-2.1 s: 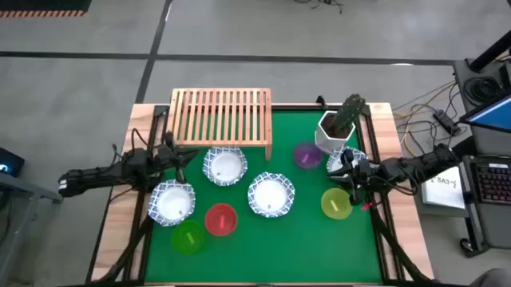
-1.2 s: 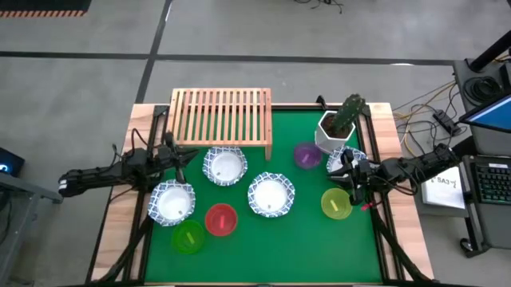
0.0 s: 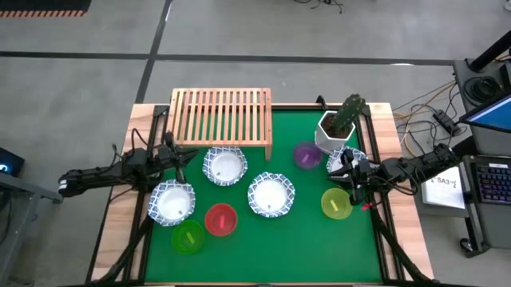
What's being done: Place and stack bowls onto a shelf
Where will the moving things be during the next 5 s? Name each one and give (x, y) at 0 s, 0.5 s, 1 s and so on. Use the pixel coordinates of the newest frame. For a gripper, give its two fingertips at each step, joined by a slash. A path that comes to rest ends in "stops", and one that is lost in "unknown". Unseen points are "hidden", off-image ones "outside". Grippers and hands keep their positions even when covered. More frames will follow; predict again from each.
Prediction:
robot's left gripper: (199, 150)/(199, 150) (196, 149)/(196, 150) (191, 161)/(191, 162) (197, 164)/(197, 164) (190, 162)/(189, 162) (180, 166)/(179, 167) (187, 174)/(187, 174) (183, 181)/(183, 181) (181, 178)/(180, 178) (176, 179)/(176, 179) (172, 179)/(172, 179)
robot's right gripper: (324, 180)/(324, 178) (329, 174)/(329, 172) (323, 166)/(322, 164) (303, 161)/(304, 159) (285, 178)/(286, 176) (283, 190)/(283, 188) (274, 194)/(273, 192) (261, 202)/(261, 200) (246, 201)/(246, 198) (263, 218)/(264, 209) (272, 219)/(272, 213)

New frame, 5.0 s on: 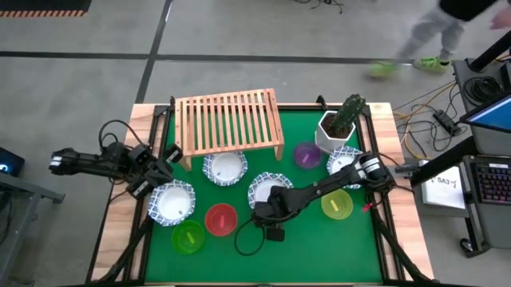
blue patterned paper bowl: (271, 195) (261, 165) (252, 136) (249, 112) (247, 114) stops
robot's left gripper: (172, 179)/(172, 179) (173, 179)/(172, 179) (172, 179)/(172, 179) (172, 179)/(172, 179) (173, 179)/(173, 179) (178, 181)/(178, 181) (201, 185)/(201, 185) (233, 204)/(233, 205) (220, 243)/(220, 244) (221, 232)/(220, 240) (222, 236)/(222, 238)
robot's right gripper: (272, 219)/(272, 213) (268, 218)/(268, 218) (250, 174)/(250, 174) (252, 127)/(252, 127) (250, 132)/(252, 126) (258, 162)/(259, 154) (272, 189)/(272, 181) (293, 177)/(293, 170) (301, 173)/(301, 167) stops

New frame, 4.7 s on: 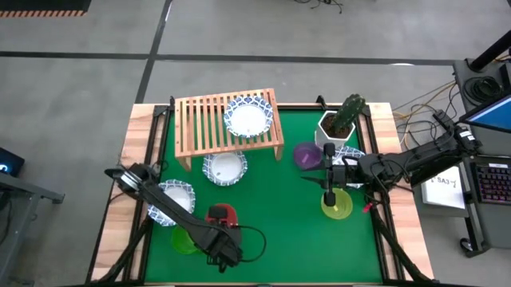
red plastic bowl: (221, 220) (221, 221) (231, 209) (208, 145) (200, 111) stops
robot's left gripper: (222, 231)/(221, 238) (223, 237)/(223, 237) (231, 225)/(231, 225) (212, 162)/(212, 162) (204, 129)/(204, 129) (204, 123)/(204, 124) (206, 128)/(209, 134) (234, 176)/(234, 183) (242, 212)/(241, 219) (237, 210)/(236, 217) (237, 210)/(236, 217)
robot's right gripper: (301, 176)/(301, 171) (301, 176)/(301, 172) (300, 177)/(300, 173) (299, 178)/(299, 174) (299, 178)/(299, 175) (299, 178)/(299, 175) (299, 178)/(299, 174) (300, 171)/(301, 168) (304, 187)/(304, 185) (320, 209)/(322, 207) (324, 213)/(329, 208)

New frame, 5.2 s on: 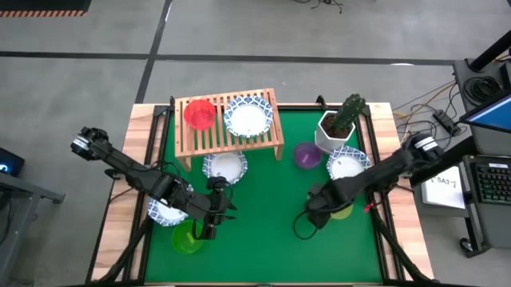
yellow plastic bowl: (337, 203) (313, 213) (274, 229) (267, 227) (267, 223) (265, 220) (251, 204) (227, 170) (213, 137) (199, 105) (198, 107)
robot's left gripper: (237, 211)/(236, 217) (241, 212)/(240, 219) (253, 218)/(249, 230) (261, 223)/(257, 235) (260, 232)/(260, 233) (259, 231)/(259, 231) (251, 230)/(251, 230) (213, 154)/(213, 154) (198, 113)/(198, 113) (205, 119)/(205, 119) (206, 119)/(206, 119)
robot's right gripper: (322, 212)/(328, 206) (310, 220)/(310, 220) (281, 244)/(281, 244) (279, 241)/(279, 241) (278, 240)/(277, 239) (276, 235)/(271, 229) (283, 221)/(277, 214) (298, 216)/(292, 208) stops

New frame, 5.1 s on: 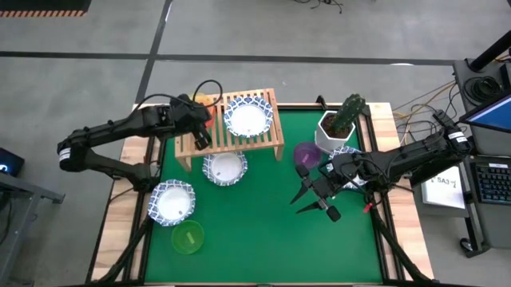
blue patterned paper bowl: (225, 165) (225, 165) (225, 165) (225, 165) (225, 165) (225, 165) (233, 175) (242, 188) (246, 178) (244, 136) (243, 105)
robot's left gripper: (206, 119)/(206, 119) (203, 114)/(206, 119) (217, 148)/(218, 154) (226, 184)/(228, 191) (229, 183)/(231, 193) (228, 183)/(229, 187) (232, 190)/(232, 190) (240, 206)/(240, 206) (242, 205)/(242, 205) (234, 146)/(234, 146) (240, 118)/(240, 118)
robot's right gripper: (296, 212)/(291, 205) (296, 213)/(291, 205) (280, 192)/(279, 185) (279, 195)/(278, 187) (280, 195)/(279, 187) (280, 195)/(279, 187) (280, 195)/(279, 187) (281, 195)/(279, 187) (283, 199)/(281, 192) stops

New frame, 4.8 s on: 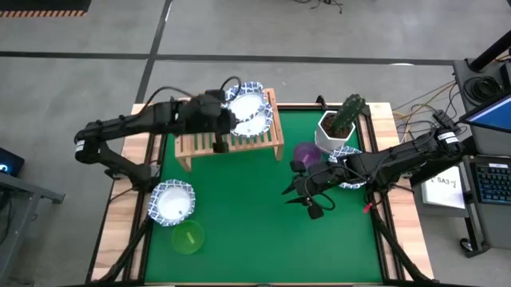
blue patterned paper bowl: (242, 103) (245, 108) (245, 111) stops
blue patterned paper bowl: (172, 203) (172, 203) (172, 203) (172, 203) (172, 203) (172, 203) (172, 203) (172, 202) (172, 202) (174, 201) (189, 201)
robot's left gripper: (239, 121)/(239, 121) (242, 118)/(242, 118) (242, 114)/(243, 121) (234, 117)/(236, 128) (235, 152)/(235, 160) (217, 192)/(218, 198) (188, 210)/(192, 214) (191, 206)/(198, 212) (192, 205)/(199, 210) (194, 207)/(196, 209) (203, 213)/(203, 213)

